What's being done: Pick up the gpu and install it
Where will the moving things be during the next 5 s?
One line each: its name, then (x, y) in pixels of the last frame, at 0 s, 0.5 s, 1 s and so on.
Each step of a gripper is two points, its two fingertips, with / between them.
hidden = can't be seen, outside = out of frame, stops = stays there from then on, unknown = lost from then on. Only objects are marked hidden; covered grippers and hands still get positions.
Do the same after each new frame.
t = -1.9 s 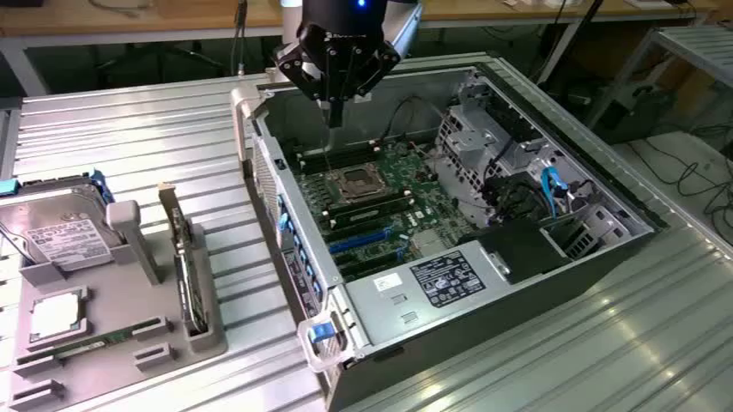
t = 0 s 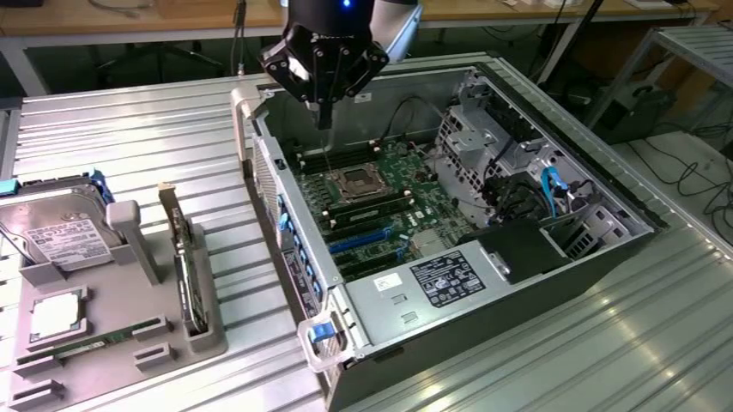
gripper: (323, 124)/(323, 124) (321, 124)/(320, 124) (318, 125)/(318, 125) (316, 125)/(315, 125) (314, 126)/(313, 126) (312, 126)/(311, 126) (309, 126)/(309, 126) (307, 127)/(307, 127) (305, 127)/(305, 127) stops

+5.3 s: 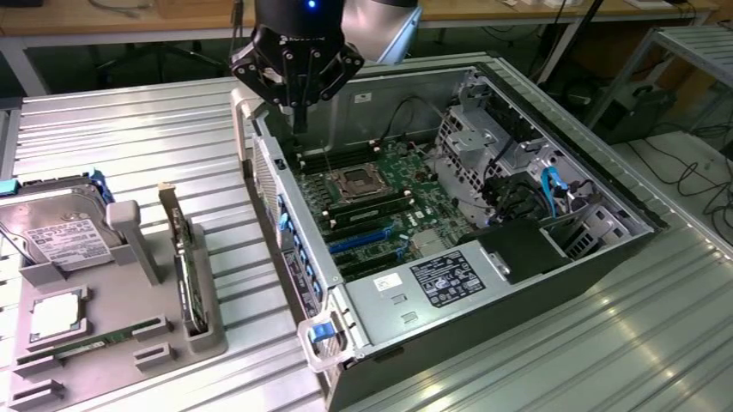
gripper: (299, 128)/(299, 128) (297, 129)/(296, 129) (293, 130)/(292, 130) (288, 131)/(288, 131) (285, 132)/(284, 132) (282, 133)/(281, 133) (279, 134)/(279, 134) (277, 135)/(276, 135) (275, 135)/(274, 135) stops

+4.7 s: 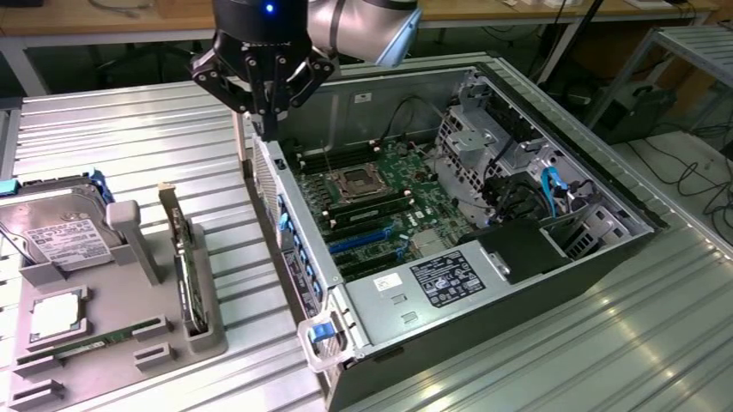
gripper: (271, 136)/(271, 136) (268, 137)/(268, 137) (265, 137)/(265, 137) (262, 138)/(262, 138) (259, 139)/(259, 139) (257, 140)/(256, 140) (253, 141)/(253, 141) (250, 142)/(249, 142) (246, 143)/(246, 143) (243, 144)/(243, 144) (240, 145)/(239, 145)

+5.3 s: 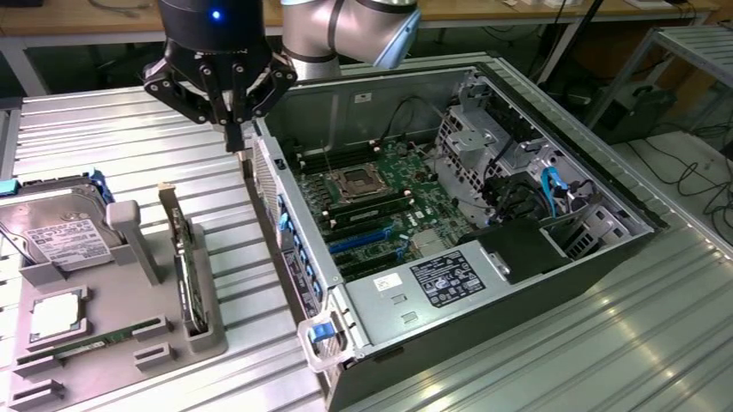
gripper: (237, 146)/(237, 146) (232, 148)/(232, 148) (229, 149)/(228, 149) (225, 151)/(225, 151) (221, 153)/(221, 153) (218, 154)/(217, 154) (214, 156)/(214, 156) (211, 157)/(211, 157) (208, 159)/(207, 159) (204, 161)/(204, 161) (198, 164)/(197, 164)

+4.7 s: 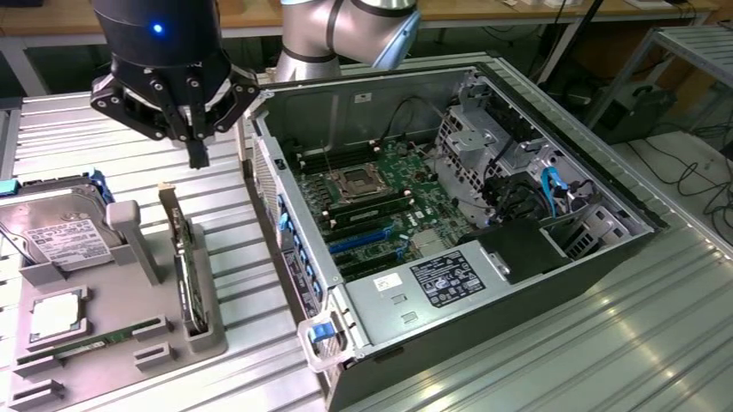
gripper: (202, 162)/(201, 162) (193, 167)/(192, 167) (178, 173)/(178, 173) (172, 176)/(171, 176) (165, 179)/(165, 179) (159, 181)/(159, 181) (151, 185)/(151, 186) (147, 187)/(146, 188) (146, 188)/(146, 188) (146, 188)/(145, 188) (160, 185)/(129, 190)

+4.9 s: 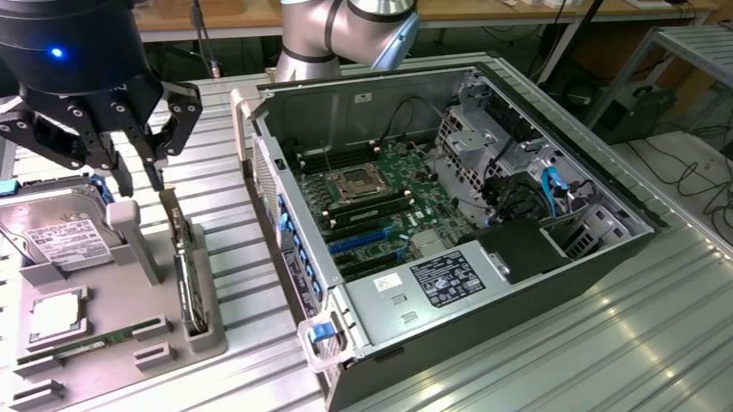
gripper: (158, 186)/(132, 190) (173, 181)/(112, 191) (176, 180)/(108, 192) (179, 191)/(113, 203) (181, 196)/(116, 208) (183, 203)/(119, 215) (185, 209)/(122, 221) (187, 214)/(126, 227) (188, 218)/(128, 231) (190, 222)/(130, 235) (191, 227)/(132, 240)

